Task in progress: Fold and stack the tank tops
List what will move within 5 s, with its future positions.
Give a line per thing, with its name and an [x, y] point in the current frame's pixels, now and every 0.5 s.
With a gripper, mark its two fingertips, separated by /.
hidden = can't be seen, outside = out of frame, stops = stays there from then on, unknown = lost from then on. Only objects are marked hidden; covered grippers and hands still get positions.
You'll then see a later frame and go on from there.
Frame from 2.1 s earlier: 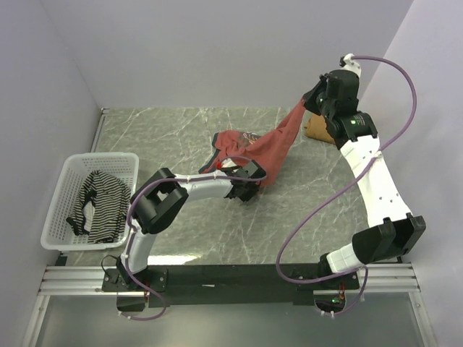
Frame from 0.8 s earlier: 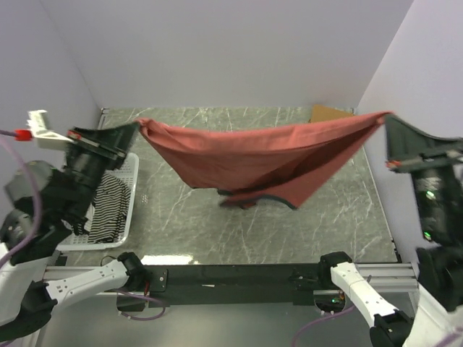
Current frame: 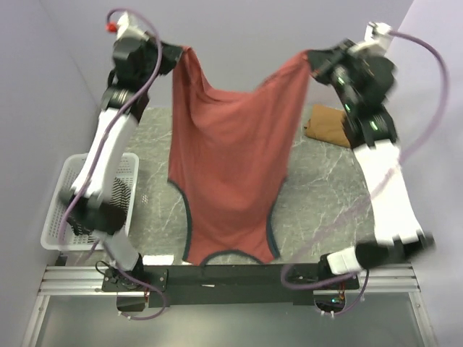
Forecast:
red printed tank top: [233, 159] [235, 160] [236, 162] [238, 166] [240, 179] [244, 183] stops
robot's left gripper: [181, 47]/[181, 47] [140, 2]/[140, 2] [173, 138]/[173, 138] [181, 190]/[181, 190] [170, 204]/[170, 204] [166, 215]/[167, 214] [166, 213]/[174, 206] [142, 144]/[149, 136] [136, 121]/[143, 114] [140, 129]/[146, 122] [144, 132]/[149, 125]
robot's right gripper: [310, 51]/[310, 51] [311, 19]/[311, 19] [296, 141]/[296, 141] [293, 206]/[293, 206] [308, 221]/[308, 221] [318, 222]/[319, 222] [299, 208]/[312, 221] [201, 219]/[213, 220] [162, 233]/[167, 232] [168, 236]/[174, 234] [170, 238]/[171, 237]

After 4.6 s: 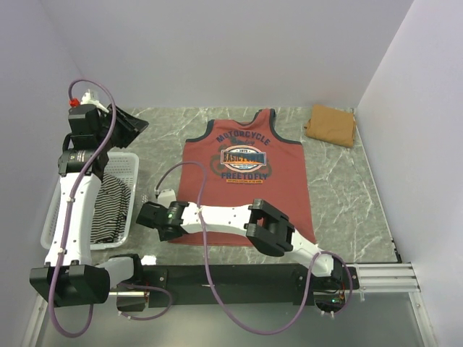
red printed tank top: [243, 186] [244, 187] [248, 192] [248, 193] [236, 196] [231, 199] [237, 200] [240, 200] [240, 200] [240, 200] [231, 200]
robot's left gripper: [141, 129]/[147, 122] [147, 137]/[152, 131] [181, 167]/[186, 162] [180, 165]/[185, 161] [176, 156]/[176, 156] [163, 152]/[163, 152] [196, 144]/[196, 144] [212, 150]/[212, 150] [208, 147]/[216, 144] [192, 149]/[193, 149] [192, 150]/[192, 150]
robot's right gripper: [167, 236]/[173, 234] [175, 240]/[175, 240] [196, 250]/[196, 250] [196, 250]/[196, 250] [182, 250]/[182, 250] [171, 255]/[171, 255] [212, 250]/[212, 250] [224, 256]/[224, 256] [229, 249]/[237, 249] [205, 246]/[211, 245] [197, 261]/[203, 258]

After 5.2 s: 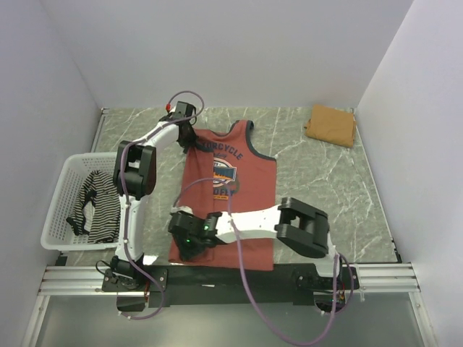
red printed tank top: [226, 201] [219, 197] [219, 197] [219, 197] [219, 197] [221, 197] [229, 194] [220, 190] [217, 191] stops
robot's left gripper: [192, 145]/[192, 144] [181, 115]/[191, 109] [232, 160]/[238, 159] [254, 230]/[261, 231] [256, 251]/[266, 254] [260, 261]/[261, 262] [261, 252]/[261, 252] [228, 246]/[228, 246] [214, 250]/[214, 250] [206, 247]/[206, 247] [204, 242]/[211, 241]
robot's right gripper: [181, 259]/[187, 256] [189, 213]/[200, 210] [265, 153]/[274, 157] [268, 159]/[275, 162] [270, 161]/[271, 162] [272, 162]/[272, 162] [282, 153]/[282, 153] [247, 140]/[247, 140] [230, 146]/[230, 146] [230, 144]/[231, 144] [232, 143]/[241, 145]

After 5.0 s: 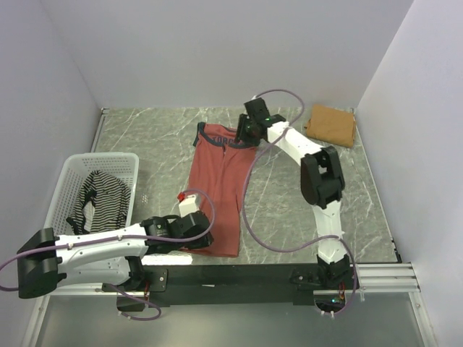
red printed tank top: [216, 191] [216, 191] [216, 191] [220, 191] [226, 190] [228, 190] [228, 190] [228, 190] [228, 190] [229, 193] [231, 193]
robot's left gripper: [206, 240]/[213, 239] [228, 242]/[235, 243] [231, 251]/[239, 253] [237, 256]/[237, 256] [247, 257]/[247, 257] [234, 232]/[243, 233] [181, 233]/[191, 229] [179, 248]/[189, 244] [181, 252]/[188, 249] [188, 249]/[188, 249] [197, 252]/[197, 252]
robot's right gripper: [236, 141]/[245, 144] [251, 145]/[259, 147] [252, 146]/[254, 146] [255, 145]/[255, 145] [262, 138]/[263, 138] [267, 153]/[276, 156] [258, 223]/[268, 225] [252, 251]/[262, 252] [244, 259]/[253, 261] [253, 261]/[253, 261] [262, 260]/[262, 260]

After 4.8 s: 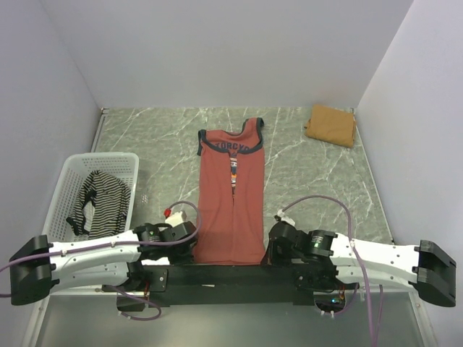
red printed tank top: [231, 196] [231, 186] [231, 173] [232, 165] [232, 165] [232, 165] [234, 172] [242, 205] stops
robot's left gripper: [192, 260]/[192, 260] [202, 227]/[202, 227] [203, 190]/[203, 190] [198, 157]/[208, 150] [192, 200]/[205, 191] [197, 201]/[205, 194] [205, 204]/[205, 204] [195, 241]/[208, 234] [190, 170]/[198, 161] [202, 166]/[208, 158] [207, 167]/[211, 161]
robot's right gripper: [262, 264]/[262, 264] [255, 240]/[255, 240] [255, 193]/[255, 193] [254, 155]/[265, 159] [262, 199]/[274, 204] [257, 197]/[265, 203] [263, 203]/[263, 203] [269, 245]/[280, 249] [271, 165]/[282, 171] [272, 155]/[282, 162] [268, 152]/[276, 160]

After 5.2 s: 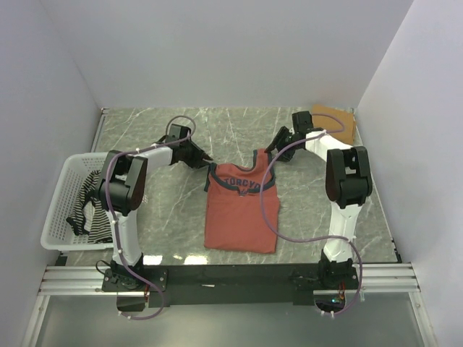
red printed tank top: [242, 205] [242, 205] [242, 205] [241, 205] [240, 202] [240, 208] [240, 216] stops
robot's left gripper: [209, 164]/[212, 160] [208, 169]/[213, 163] [209, 165]/[214, 158] [214, 168]/[217, 163] [215, 160]/[215, 160] [214, 172]/[215, 172] [208, 189]/[213, 188] [205, 165]/[212, 162] [200, 177]/[211, 170] [210, 176]/[216, 170] [215, 165]/[215, 165]
robot's right gripper: [266, 152]/[274, 159] [265, 152]/[271, 157] [265, 152]/[271, 157] [266, 154]/[269, 157] [268, 153]/[268, 153] [261, 166]/[261, 166] [268, 209]/[268, 209] [267, 209]/[267, 209] [268, 208]/[268, 208] [268, 209]/[268, 209] [267, 201]/[267, 201]

